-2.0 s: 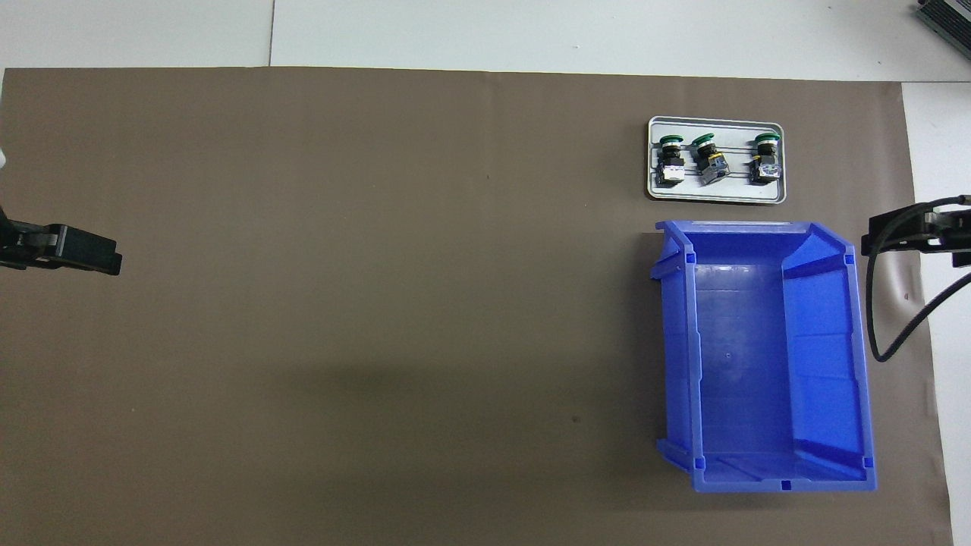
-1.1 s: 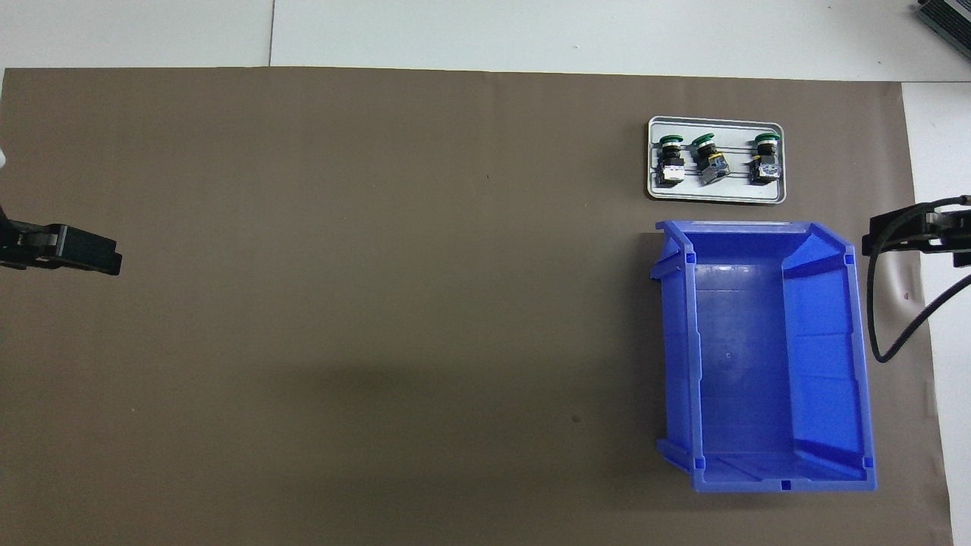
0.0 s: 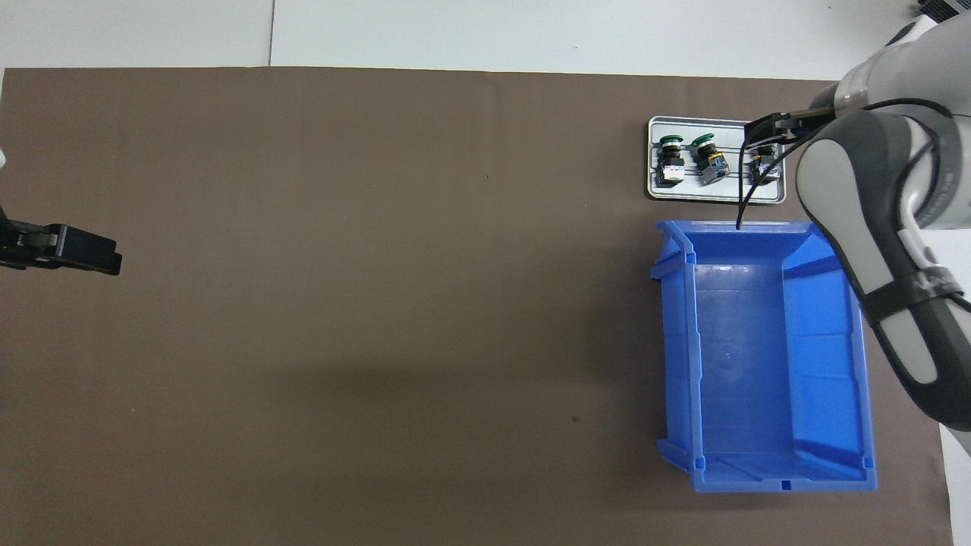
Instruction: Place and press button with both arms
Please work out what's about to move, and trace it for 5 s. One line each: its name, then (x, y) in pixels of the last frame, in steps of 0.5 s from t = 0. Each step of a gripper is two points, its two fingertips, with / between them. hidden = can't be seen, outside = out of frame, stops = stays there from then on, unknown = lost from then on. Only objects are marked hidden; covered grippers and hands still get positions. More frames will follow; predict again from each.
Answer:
green push button: (710, 159) (710, 159) (709, 155) (709, 151) (691, 147) (632, 140) hidden hidden hidden (385, 299) (385, 302)
robot's right gripper: (811, 137)/(748, 142) (758, 135)/(707, 150) (738, 145)/(695, 158) (717, 159)/(701, 164) (718, 140)/(700, 142) (678, 127)/(660, 116) (540, 184)/(531, 164) (439, 269)/(436, 249) (387, 297)/(386, 278) (388, 314)/(386, 296) (391, 313)/(384, 278)

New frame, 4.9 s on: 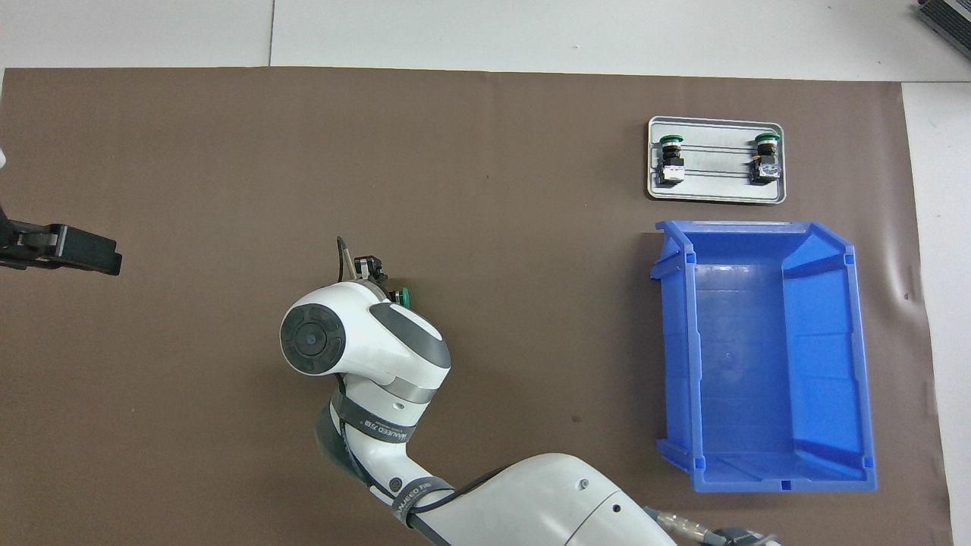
robot's left gripper: (109, 263)/(20, 259) (112, 265)/(24, 259) (145, 285)/(77, 246) (213, 310)/(181, 245) (314, 302)/(301, 243) (364, 313)/(355, 262) (405, 318)/(395, 272) (414, 319)/(404, 275) (412, 312)/(405, 283) (411, 307)/(406, 285) (387, 289)/(381, 267)
robot's right gripper: (391, 313)/(385, 281) (388, 294)/(374, 240) (501, 230)/(469, 173) (673, 177)/(621, 128) (835, 178)/(761, 142) (949, 235)/(856, 213) (936, 248)/(845, 237) (936, 247)/(845, 238) (952, 246)/(861, 239) (960, 262)/(869, 254) (959, 273)/(867, 265)

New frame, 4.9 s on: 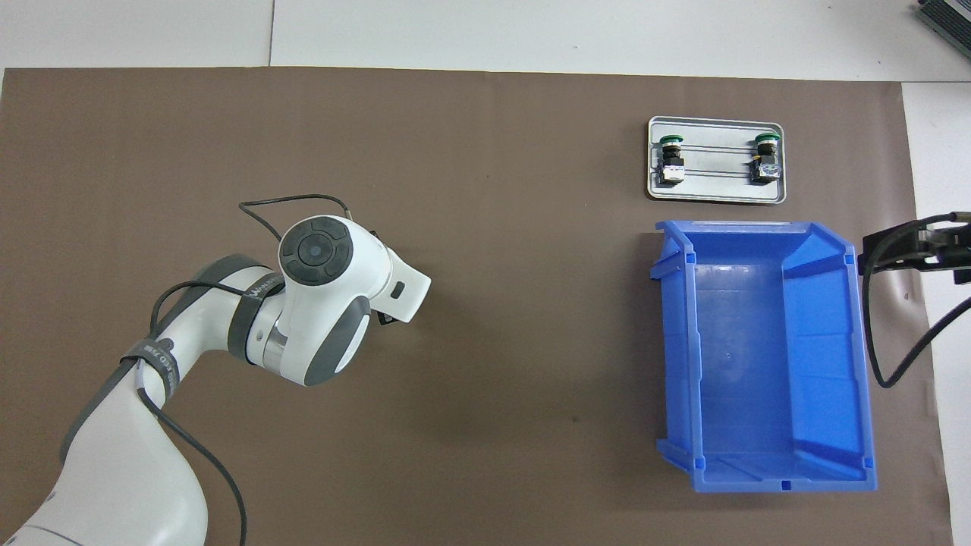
green push button: hidden hidden (337, 287) (342, 292) (343, 295) (346, 297) (354, 299) (363, 300) stops
robot's left gripper: (394, 292)/(388, 270) (353, 285)/(346, 263) (348, 300)/(340, 279) (359, 292)/(349, 272) (368, 290)/(356, 270) (360, 299)/(347, 279) (372, 296)/(358, 277) (375, 299)/(362, 280) (377, 301)/(357, 273) (376, 303)/(352, 270) (376, 303)/(348, 273)
robot's right gripper: (957, 273)/(866, 265) (957, 273)/(865, 266) (954, 273)/(862, 266) (953, 273)/(861, 267) (952, 275)/(860, 268) (950, 278)/(858, 271) (948, 279)/(857, 273) (946, 285)/(856, 278) (946, 288)/(856, 283) (945, 288)/(855, 285) (946, 275)/(856, 270)

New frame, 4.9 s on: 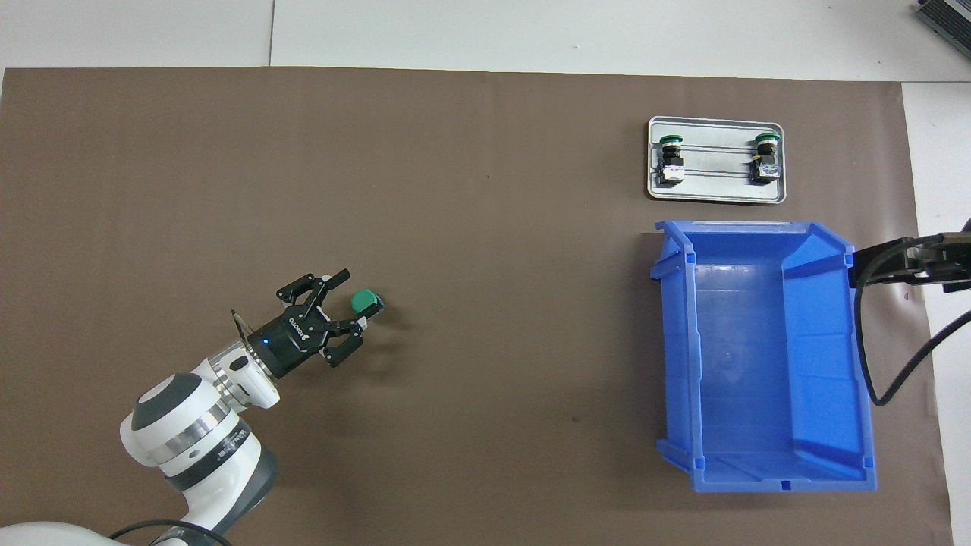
robot's left gripper: (373, 302)/(346, 271) (377, 312)/(349, 281) (360, 311)/(336, 279) (340, 293)/(316, 262) (330, 277)/(313, 259) (306, 263)/(306, 263) (326, 273)/(325, 273) (352, 293)/(352, 293) (366, 304)/(365, 304) (365, 303)/(364, 303) (335, 294)/(307, 281)

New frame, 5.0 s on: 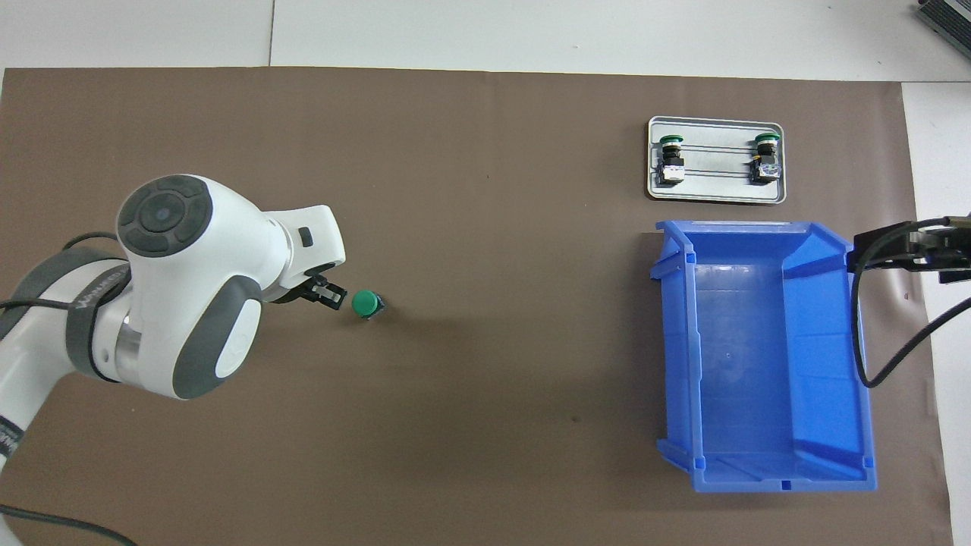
robot's left gripper: (332, 294)/(302, 281) (214, 284)/(147, 271) (133, 251)/(52, 239) (104, 248)/(18, 236) (101, 254)/(15, 243) stops
robot's right gripper: (942, 272)/(853, 262) (809, 256)/(727, 249) (550, 262)/(485, 247) (436, 305)/(377, 291) (404, 296)/(353, 270) (398, 315)/(348, 289) (399, 320)/(351, 293) (397, 321)/(356, 298) (383, 314)/(365, 304) (396, 295)/(377, 285) (540, 239)/(515, 232)

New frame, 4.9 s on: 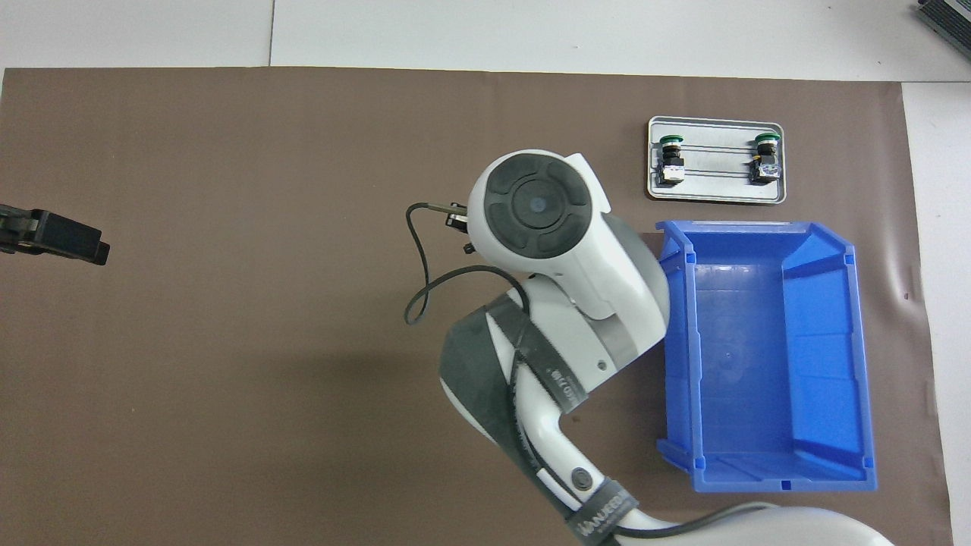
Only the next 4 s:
robot's right gripper: (519, 240)/(495, 233) (738, 241)/(710, 241) (776, 271)/(754, 272) (744, 288)/(723, 289) (747, 292)/(706, 293) (789, 263)/(729, 260) (915, 241)/(833, 232) outside/(892, 236) (956, 250)/(866, 240)

